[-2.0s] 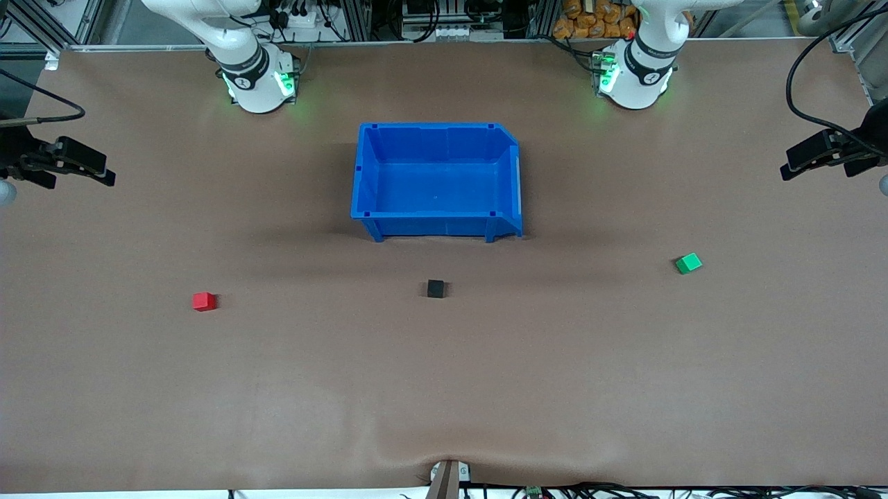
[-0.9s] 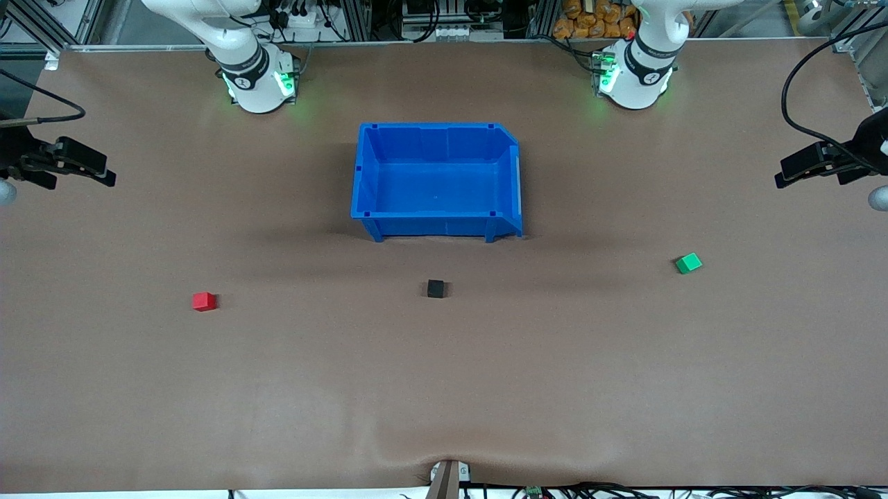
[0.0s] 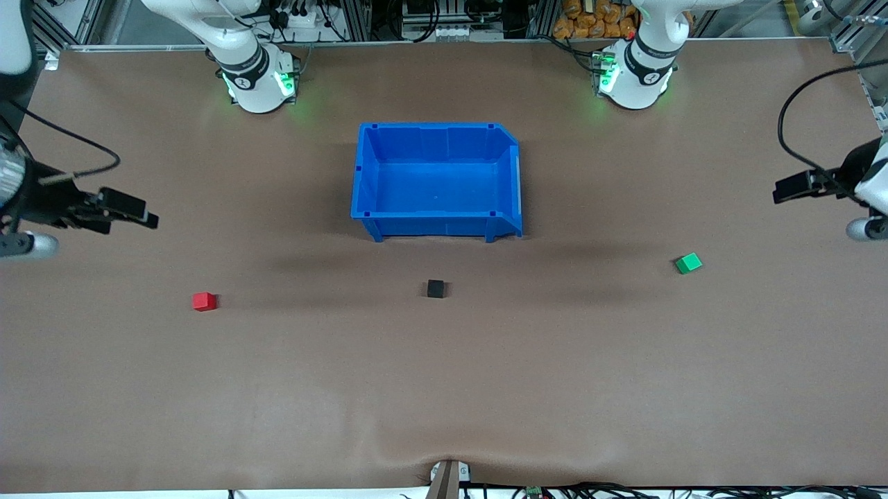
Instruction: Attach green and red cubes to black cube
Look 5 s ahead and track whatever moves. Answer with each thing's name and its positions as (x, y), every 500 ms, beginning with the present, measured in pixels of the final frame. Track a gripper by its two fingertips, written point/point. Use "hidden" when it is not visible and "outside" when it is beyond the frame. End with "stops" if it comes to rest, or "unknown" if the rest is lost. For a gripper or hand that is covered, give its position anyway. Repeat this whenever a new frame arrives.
robot's left gripper: (780, 201)/(839, 196) (759, 229)/(812, 225) (725, 273)/(771, 270) (708, 288)/(749, 285) (700, 284)/(737, 280) (698, 275)/(730, 266) (693, 276)/(722, 263) (690, 273)/(713, 261) (689, 271)/(705, 263) (691, 272)/(704, 266) (696, 289)/(708, 281)
robot's right gripper: (111, 228)/(155, 223) (143, 263)/(184, 253) (126, 265)/(162, 245) (141, 283)/(168, 255) (177, 296)/(194, 262) (192, 311)/(207, 276) (178, 319)/(196, 285) (192, 322)/(210, 289) (196, 326)/(213, 292) (204, 320)/(213, 302) (206, 319)/(213, 305)

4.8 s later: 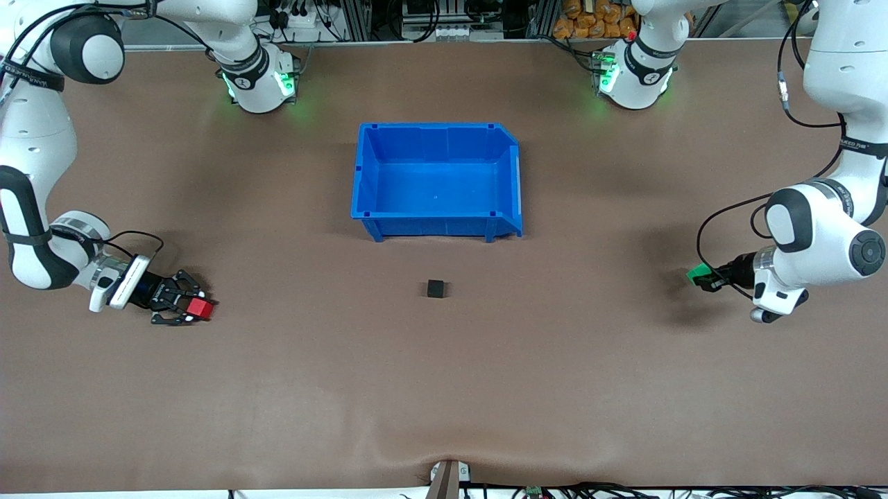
red cube: (200, 308) (198, 309) (197, 310) (202, 320) (201, 329) (229, 331) (272, 329) hidden hidden hidden (395, 297)
green cube: (699, 274) (697, 281) (695, 287) (660, 291) (629, 290) (599, 287) (565, 285) (545, 285) (534, 286) (524, 287) (522, 290)
robot's left gripper: (700, 283)/(712, 276) (694, 295)/(706, 287) (697, 296)/(710, 288) (661, 300)/(674, 291) (631, 300)/(644, 290) (601, 296)/(613, 284) (567, 294)/(578, 281) (546, 294)/(556, 282) (535, 291)/(546, 278) (524, 290)/(533, 276) (524, 298)/(532, 284)
robot's right gripper: (206, 319)/(213, 305) (205, 319)/(213, 305) (203, 321)/(211, 307) (212, 328)/(217, 313) (212, 337)/(216, 321) (232, 337)/(236, 321) (277, 336)/(281, 319) (311, 330)/(315, 313) (342, 318)/(346, 301) (369, 312)/(372, 296) (394, 307)/(398, 292)

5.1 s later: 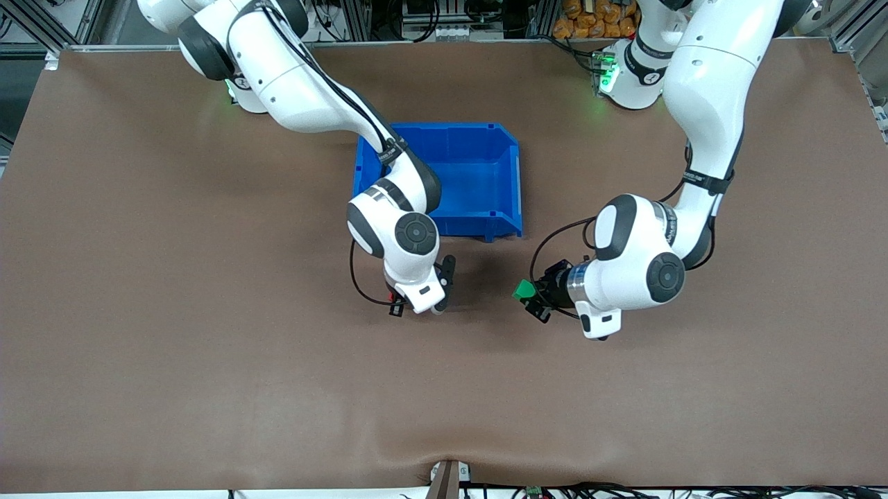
red cube: (397, 295) (411, 291) (415, 290) (416, 290) (418, 290) (419, 290) hidden (419, 290) stops
green cube: (524, 291) (530, 294) (530, 294) (528, 294) (526, 295) (524, 295) (499, 304) (470, 308) (459, 301) (454, 297) (450, 293)
robot's left gripper: (526, 299)/(534, 285) (533, 303)/(540, 288) (533, 303)/(540, 288) (533, 303)/(540, 288) (533, 303)/(540, 288) (528, 304)/(534, 289) (500, 313)/(504, 297) (474, 315)/(475, 299) (463, 307)/(464, 292) (460, 303)/(460, 288) (453, 300)/(454, 285)
robot's right gripper: (396, 306)/(400, 291) (409, 302)/(412, 287) (412, 300)/(415, 286) (415, 298)/(418, 284) (416, 306)/(422, 274) (403, 308)/(415, 274) (335, 319)/(362, 283) (194, 320)/(242, 289) (76, 253)/(132, 233) (62, 195)/(116, 190) (55, 176)/(108, 178)

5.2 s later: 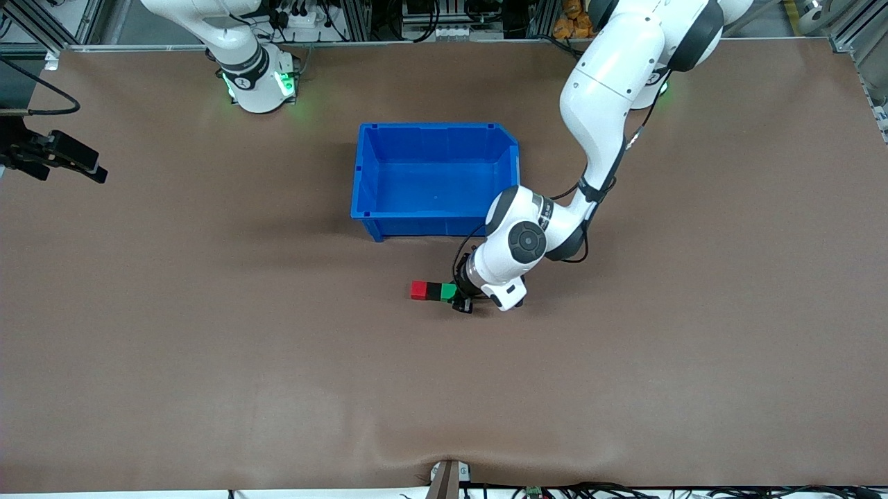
robot's left gripper: (453, 297)/(454, 283) (454, 297)/(455, 281) (471, 323)/(475, 287) (527, 338)/(540, 299) (612, 329)/(631, 289) (720, 272)/(751, 238) (759, 235)/(799, 207) (758, 228)/(801, 203) (768, 202)/(819, 185) (769, 187)/(829, 177) (767, 178)/(829, 170)
robot's right gripper: (50, 176)/(103, 178) (53, 167)/(107, 169) (72, 169)/(127, 167) (69, 160)/(125, 159) (63, 159)/(119, 158) stops

